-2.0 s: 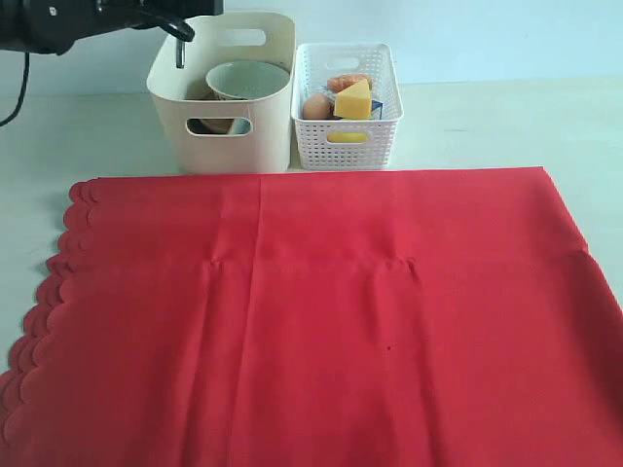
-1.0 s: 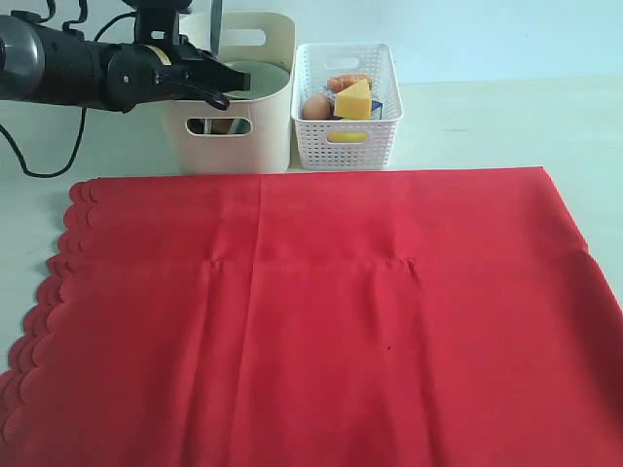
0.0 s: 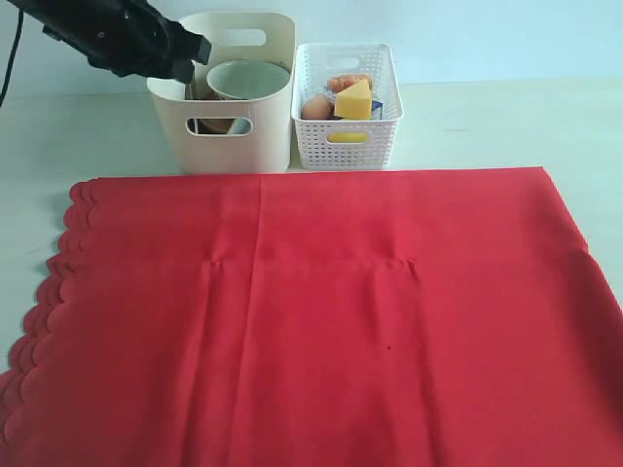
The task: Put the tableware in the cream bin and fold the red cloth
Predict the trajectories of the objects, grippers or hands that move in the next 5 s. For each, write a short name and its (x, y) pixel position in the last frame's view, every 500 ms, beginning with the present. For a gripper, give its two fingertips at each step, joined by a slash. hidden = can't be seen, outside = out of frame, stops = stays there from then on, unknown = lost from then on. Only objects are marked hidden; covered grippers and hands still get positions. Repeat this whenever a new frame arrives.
robot's left gripper: (153, 74)/(193, 81) (117, 120)/(160, 129) (67, 211)/(113, 223) (12, 303)/(71, 321) outside/(53, 310) (9, 296)/(69, 285) (28, 296)/(84, 285) (36, 304)/(91, 292) (63, 311)/(109, 299) (99, 308)/(123, 298) (114, 313)/(116, 312)

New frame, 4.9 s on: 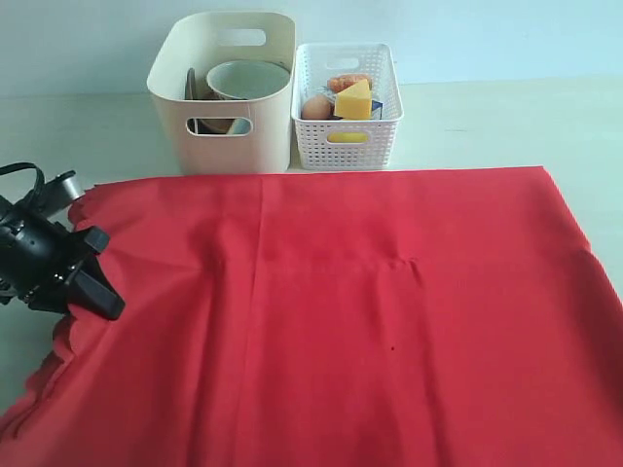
red scalloped cloth: (325, 326) (308, 325) (277, 324) (275, 323) (277, 325) (273, 327) (263, 327) (263, 327) (266, 328) (271, 328) (278, 329)
robot's left gripper: (110, 320)/(122, 314) (80, 283)/(82, 282) (51, 233)/(53, 232) (69, 221)/(71, 221) (17, 275)/(20, 275) outside outside/(26, 273) outside outside outside/(30, 311) (57, 323)/(89, 309)

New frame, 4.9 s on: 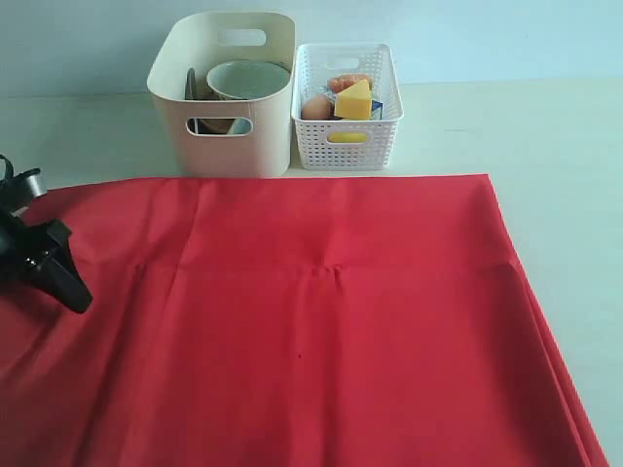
red scalloped cloth: (276, 329) (289, 327) (299, 314) (298, 310) (294, 306) (293, 306) (310, 309) (345, 307) (388, 302) (408, 321) (420, 328)
robot's left gripper: (43, 324)/(87, 308) (97, 274)/(99, 273) (114, 208)/(115, 206) (120, 198)/(121, 197) (120, 180)/(121, 179) (123, 176)/(124, 174) (164, 199)/(165, 197) (257, 204)/(259, 203) (366, 157)/(367, 155) (407, 204)/(409, 202) (464, 234)/(510, 216)
robot's right gripper: outside outside outside outside (543, 182)/(543, 182) (504, 225)/(504, 225) (490, 249)/(490, 249) (487, 267)/(487, 267) (487, 267)/(487, 267) (485, 260)/(485, 260) (528, 149)/(528, 149)

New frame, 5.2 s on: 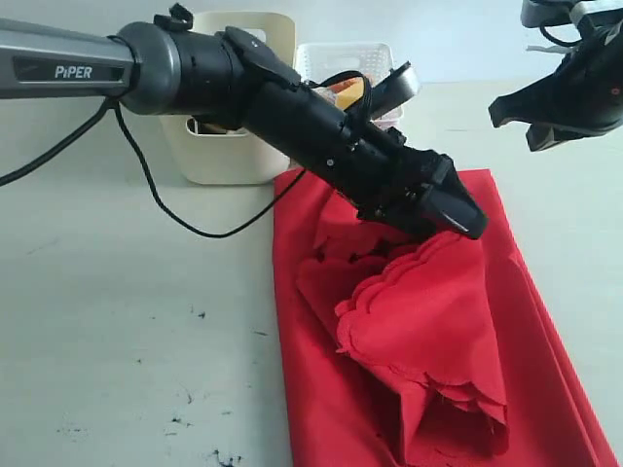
red scalloped cloth: (422, 328) (422, 326) (422, 326) (422, 326) (422, 326) (422, 325) (422, 325) (422, 326) (436, 320) (457, 310) (460, 308)
robot's left gripper: (443, 240)/(491, 239) (332, 229)/(370, 257) (323, 223)/(356, 223) (348, 241)/(385, 230) (427, 145)/(454, 114) (315, 186)/(336, 173) (257, 235)/(257, 235) (193, 235)/(194, 235) (187, 233)/(188, 233) (188, 231)/(189, 231) (192, 229)/(192, 229)
robot's right gripper: (530, 146)/(531, 146) (521, 138)/(522, 138) (514, 138)/(514, 138) (506, 136)/(506, 136) (501, 135)/(502, 135) (412, 145)/(412, 145) (351, 203)/(352, 203) (328, 223)/(328, 223) (446, 208)/(447, 208) (561, 140)/(561, 139) (494, 236)/(495, 236)

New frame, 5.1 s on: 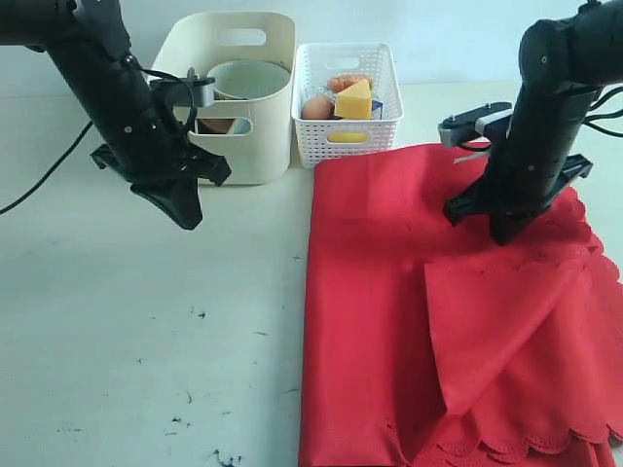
red scalloped cloth: (460, 308) (460, 308) (461, 308) (461, 308) (461, 308) (461, 308) (461, 308) (460, 306) (474, 308) stops
robot's left gripper: (194, 228)/(194, 228) (197, 227)/(198, 227) (197, 234)/(197, 234) (233, 224)/(234, 224) (363, 246)/(363, 247) (434, 280)/(435, 281) (421, 277)/(422, 278) (422, 278)/(423, 278) (468, 275)/(468, 276) (399, 255)/(400, 256) (275, 261)/(275, 261)
robot's right gripper: (498, 242)/(498, 242) (536, 287)/(536, 287) (593, 356)/(594, 356) outside (583, 262)/(583, 262) (592, 224)/(592, 224) (582, 222)/(583, 222) (581, 222)/(582, 222) (581, 222)/(581, 222) (548, 207)/(549, 207) (519, 214)/(519, 214)

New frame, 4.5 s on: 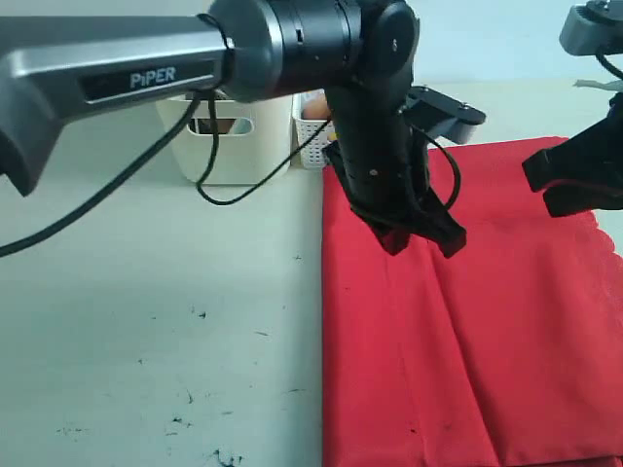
red scalloped cloth: (474, 308) (474, 308) (474, 308) (474, 308) (481, 307) (516, 303) (552, 298) (545, 261) (528, 216) (522, 197) (521, 193)
robot's left gripper: (399, 255)/(400, 256) (275, 261)/(275, 261) (189, 233)/(189, 233) (27, 192)/(28, 192) outside outside outside outside outside outside outside
robot's right gripper: (548, 207)/(549, 207) (519, 214)/(519, 214) (491, 245)/(491, 245) (473, 246)/(474, 246) (473, 275)/(473, 275) (540, 277)/(540, 277) (584, 273)/(584, 273) (560, 237)/(560, 237) (523, 186)/(523, 186) (514, 156)/(514, 156) (514, 193)/(515, 193)

